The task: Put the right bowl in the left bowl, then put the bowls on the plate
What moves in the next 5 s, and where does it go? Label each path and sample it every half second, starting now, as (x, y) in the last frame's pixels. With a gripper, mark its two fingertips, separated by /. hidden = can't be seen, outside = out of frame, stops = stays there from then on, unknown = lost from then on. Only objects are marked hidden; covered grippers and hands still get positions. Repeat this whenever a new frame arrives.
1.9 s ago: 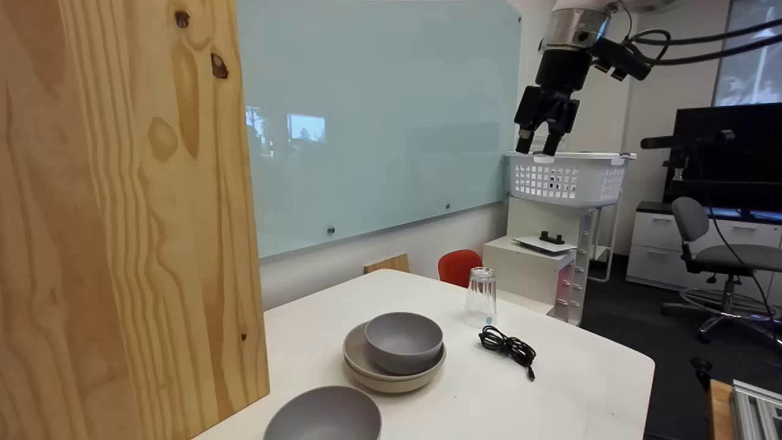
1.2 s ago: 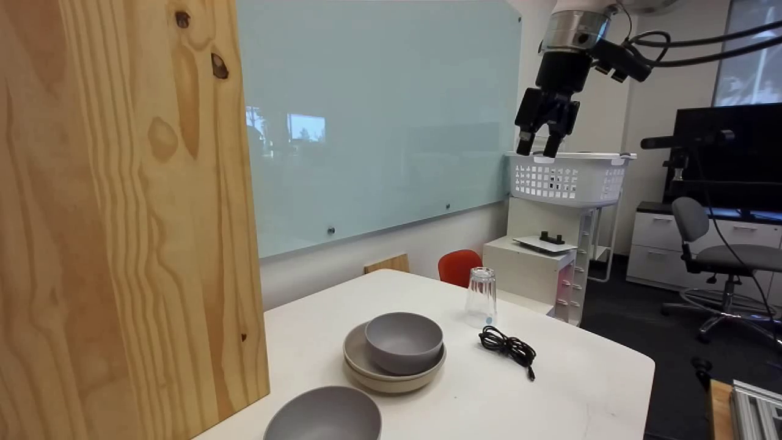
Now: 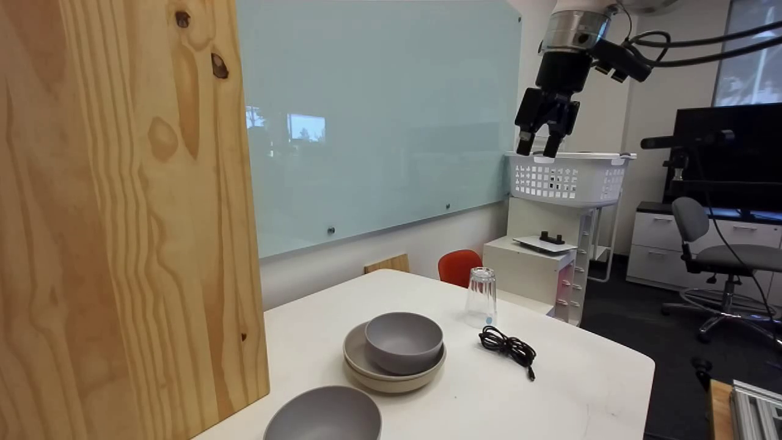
gripper: (547, 155)/(523, 154) (543, 151)/(519, 149) (540, 156)/(514, 153) (528, 188)/(502, 187) (513, 221)/(487, 223) (494, 230)/(468, 232) (467, 247)/(441, 250) (457, 259)/(431, 264) (455, 262)/(430, 268) (459, 280)/(433, 287) (455, 282)/(429, 288)

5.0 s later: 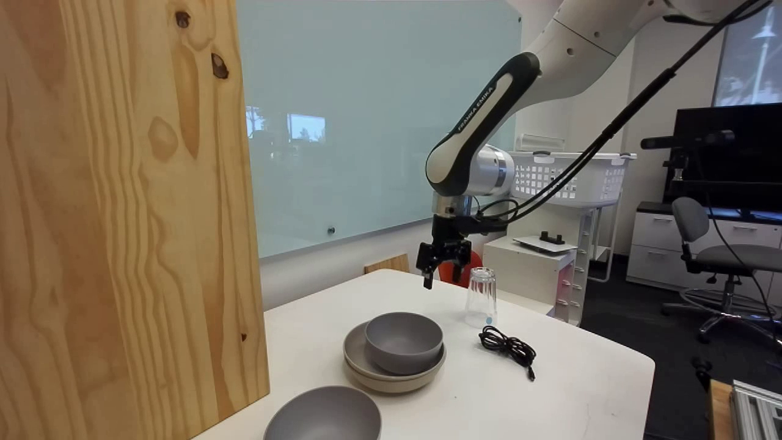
gripper: (455, 282)/(429, 288) (445, 305)/(422, 312) (443, 317)/(425, 323) (438, 327)/(433, 329) (437, 328)/(436, 329) (422, 308)/(420, 309) (424, 304)/(419, 306) (424, 304)/(423, 305) (430, 302)/(418, 307) (429, 307)/(422, 311) (427, 310)/(427, 310)

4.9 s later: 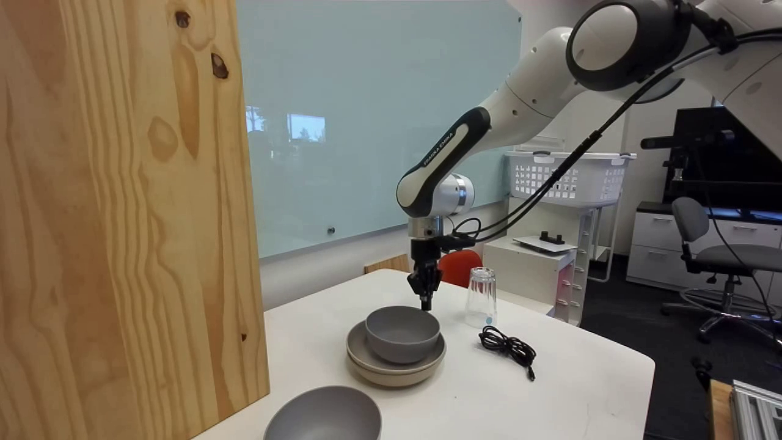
gray bowl: (402, 335) (401, 336) (401, 336) (401, 336) (406, 335) (405, 334) (389, 315) (374, 301) (357, 305) (340, 318) (337, 343)
gripper: (427, 310)/(427, 310) (430, 309)/(425, 311) (435, 304)/(420, 311) (435, 308)/(421, 314) (431, 315)/(428, 317) (429, 315)/(428, 315) (415, 300)/(414, 301) (400, 287)/(399, 287) (382, 287)/(381, 287) (368, 295)/(367, 295) (370, 299)/(369, 300)

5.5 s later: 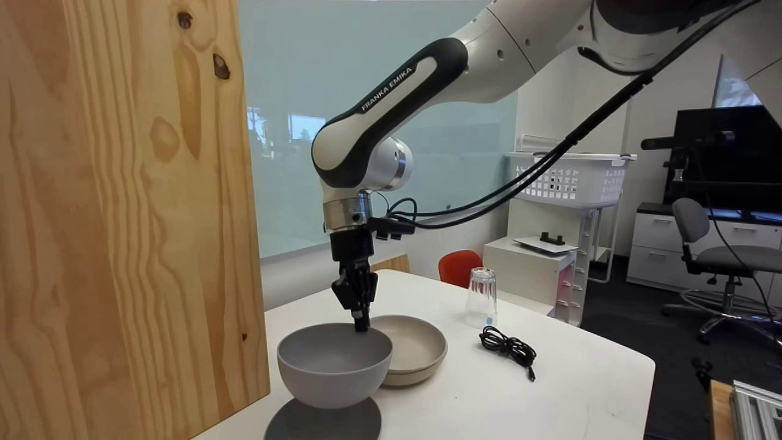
gray bowl: (335, 365) (355, 383) (358, 387) (345, 394) (340, 403) (327, 416) (321, 422) stops
gripper: (364, 328)/(363, 329) (383, 346)/(382, 346) (387, 347)/(386, 348) (371, 353)/(370, 354) (365, 361)/(364, 362) (347, 380)/(346, 382) (350, 372)/(340, 390) (360, 357)/(342, 383) (368, 359)/(351, 384) (362, 369)/(344, 394) (361, 377)/(342, 402)

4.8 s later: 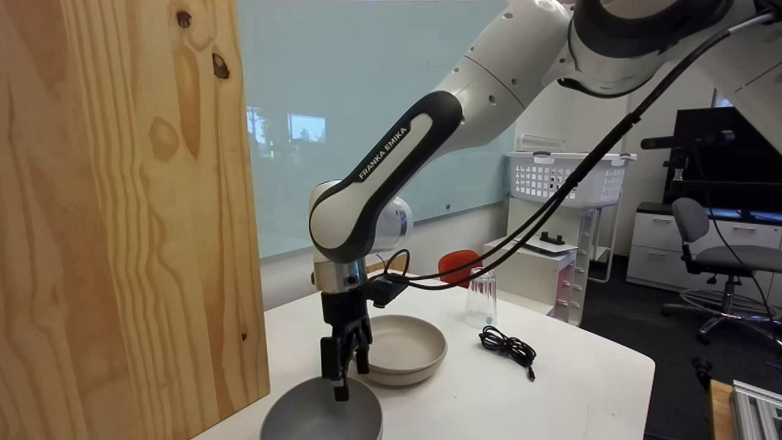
gray bowl: (321, 422) (321, 422) (321, 422) (321, 419) (317, 404) (316, 375) (336, 323) (367, 301) (389, 303) (403, 315) (408, 324)
gray bowl: (323, 431) (323, 431) (323, 431) (322, 430) (318, 417) (317, 388) (336, 336) (367, 311) (389, 312) (403, 323) (408, 333)
gripper: (362, 373)/(343, 398) (356, 389)/(339, 413) (350, 407)/(344, 416) (348, 409)/(345, 413) (347, 390)/(343, 394) (344, 362)/(340, 365) (362, 315)/(358, 317) (393, 296)/(390, 297) (415, 299)/(412, 300) (432, 313)/(429, 314) (432, 322)/(429, 323)

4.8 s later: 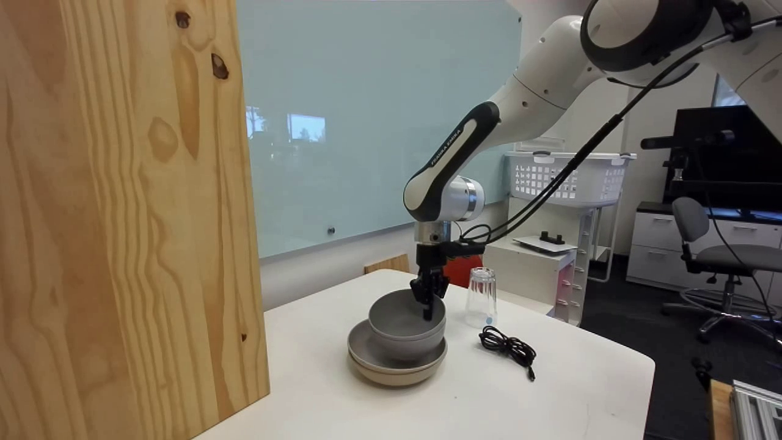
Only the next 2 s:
gripper: (432, 317)/(429, 318) (433, 325)/(428, 327) (438, 322)/(422, 329) (429, 301)/(408, 309) (414, 272)/(394, 278)

